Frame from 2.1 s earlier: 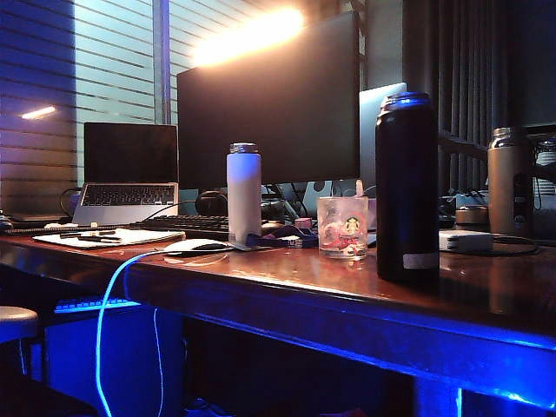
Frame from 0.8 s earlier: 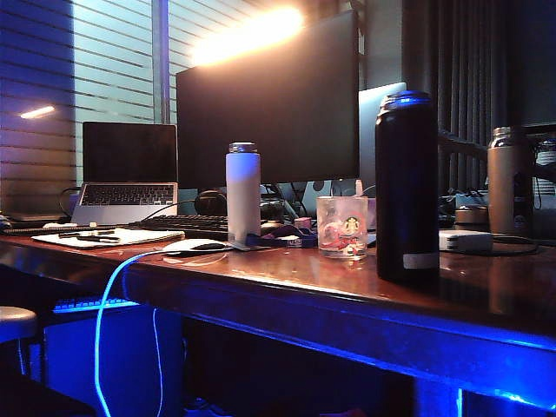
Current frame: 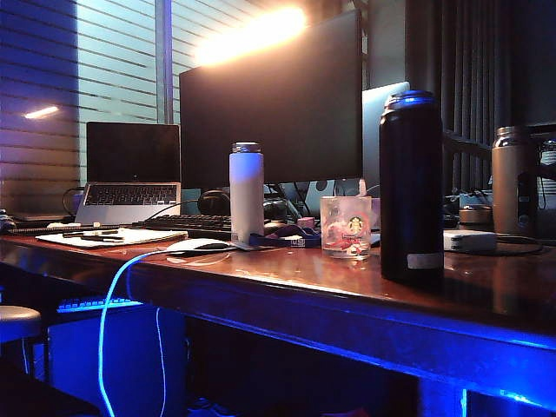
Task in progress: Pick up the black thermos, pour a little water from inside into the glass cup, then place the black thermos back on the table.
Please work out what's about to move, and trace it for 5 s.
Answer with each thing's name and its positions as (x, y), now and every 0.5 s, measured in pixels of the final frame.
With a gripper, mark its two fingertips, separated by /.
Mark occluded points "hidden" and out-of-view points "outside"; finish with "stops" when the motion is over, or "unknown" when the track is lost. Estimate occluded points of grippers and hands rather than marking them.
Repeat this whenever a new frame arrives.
black thermos: (412, 187) (415, 187) (415, 187) (416, 187) (416, 187) (416, 187) (418, 187) (419, 187) (419, 187) (421, 188) (427, 188)
robot's left gripper: outside outside outside (98, 4)/(100, 3) outside stops
robot's right gripper: outside (518, 110)/(520, 111) (512, 110)/(513, 110) (516, 143)/(518, 144) (476, 148)/(508, 157) (427, 138)/(491, 159) (411, 174)/(493, 180) (386, 175)/(464, 181) (378, 185)/(453, 187) (389, 186)/(464, 188) (385, 183)/(457, 185)

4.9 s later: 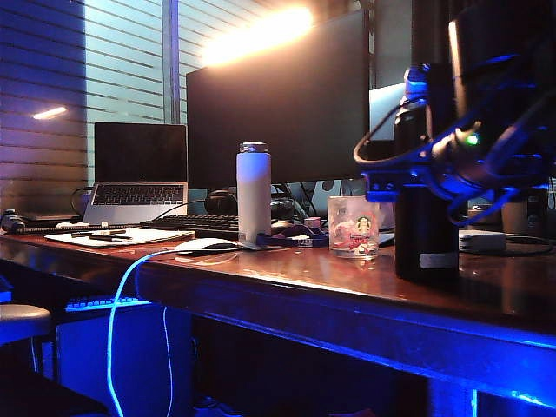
black thermos: (427, 188) (427, 188) (428, 188) (427, 187) (423, 186) (427, 171) (429, 161) (422, 168) (421, 174) (420, 178) (420, 182)
robot's right gripper: (388, 182)/(460, 185) (384, 191)/(455, 192) (389, 191)/(460, 192) (398, 191)/(449, 191) (395, 190)/(446, 189) (379, 166)/(426, 160) (412, 167)/(458, 160) (404, 180)/(444, 169) (403, 184)/(441, 171) (402, 193)/(438, 177) (401, 198)/(435, 179)

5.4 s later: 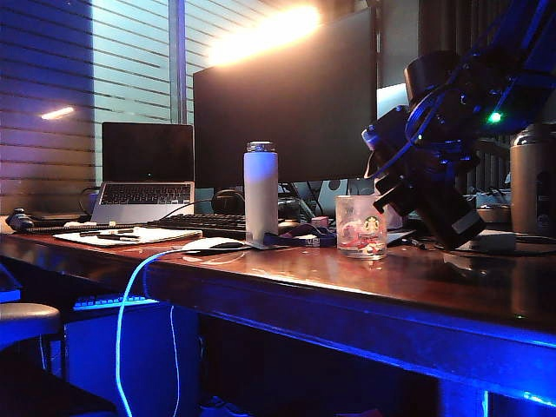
robot's right gripper: (405, 199)/(437, 178) (403, 205)/(433, 183) (401, 209)/(429, 185) (404, 210)/(430, 184) (404, 200)/(428, 172) (406, 201)/(426, 171) (408, 202)/(425, 171) (409, 202)/(425, 170) (415, 203)/(430, 170) stops

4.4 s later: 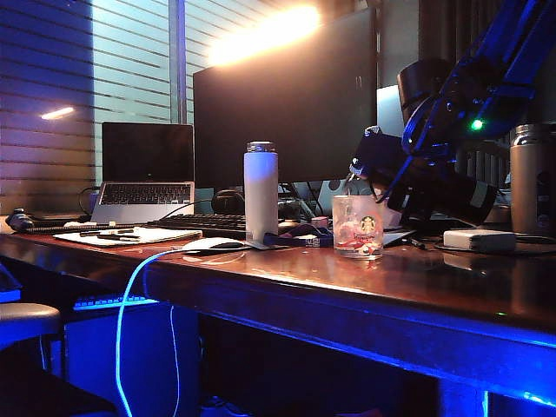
black thermos: (423, 182) (424, 182) (424, 182) (425, 182) (426, 182) (426, 182) (426, 182) (424, 182) (421, 178) (422, 155) (428, 109)
robot's right gripper: (415, 203)/(429, 170) (415, 203)/(429, 170) (415, 203)/(428, 170) (416, 203)/(428, 170) (419, 203)/(430, 170) (418, 203)/(430, 170) (418, 203)/(430, 170) (417, 203)/(431, 170) (401, 202)/(420, 171) (407, 175)/(438, 152) (412, 125)/(448, 106)

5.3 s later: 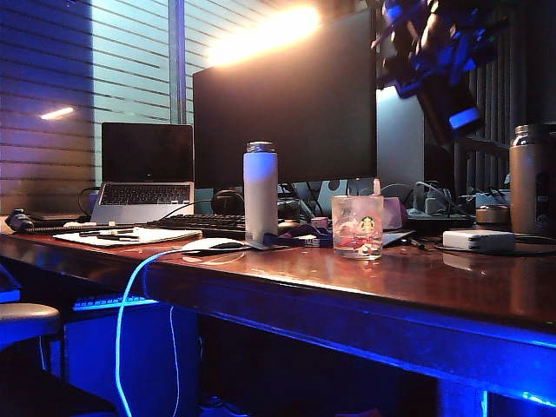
black thermos: (433, 76) (436, 104) (438, 145) (440, 181) (433, 183) (424, 186) stops
robot's right gripper: (414, 86)/(453, 69) (412, 121)/(454, 111) (416, 152)/(460, 144) (405, 185)/(448, 182) (398, 187)/(440, 184) (391, 189)/(432, 187) (388, 191)/(433, 189) (382, 180)/(438, 178) (387, 147)/(446, 146) (380, 116)/(437, 118) (386, 82)/(444, 84)

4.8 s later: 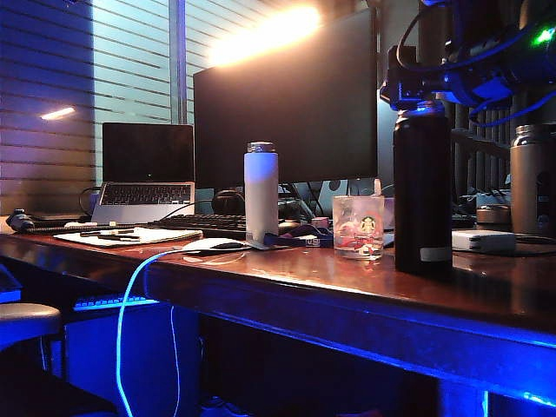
robot's left gripper: (98, 4)/(100, 3) (98, 4)/(100, 3) (98, 4)/(100, 3) (98, 4)/(100, 3) (98, 4)/(100, 3) (98, 4)/(100, 3) (93, 6)/(95, 6) outside outside outside outside
robot's right gripper: (384, 89)/(442, 91) outside outside outside outside outside stops

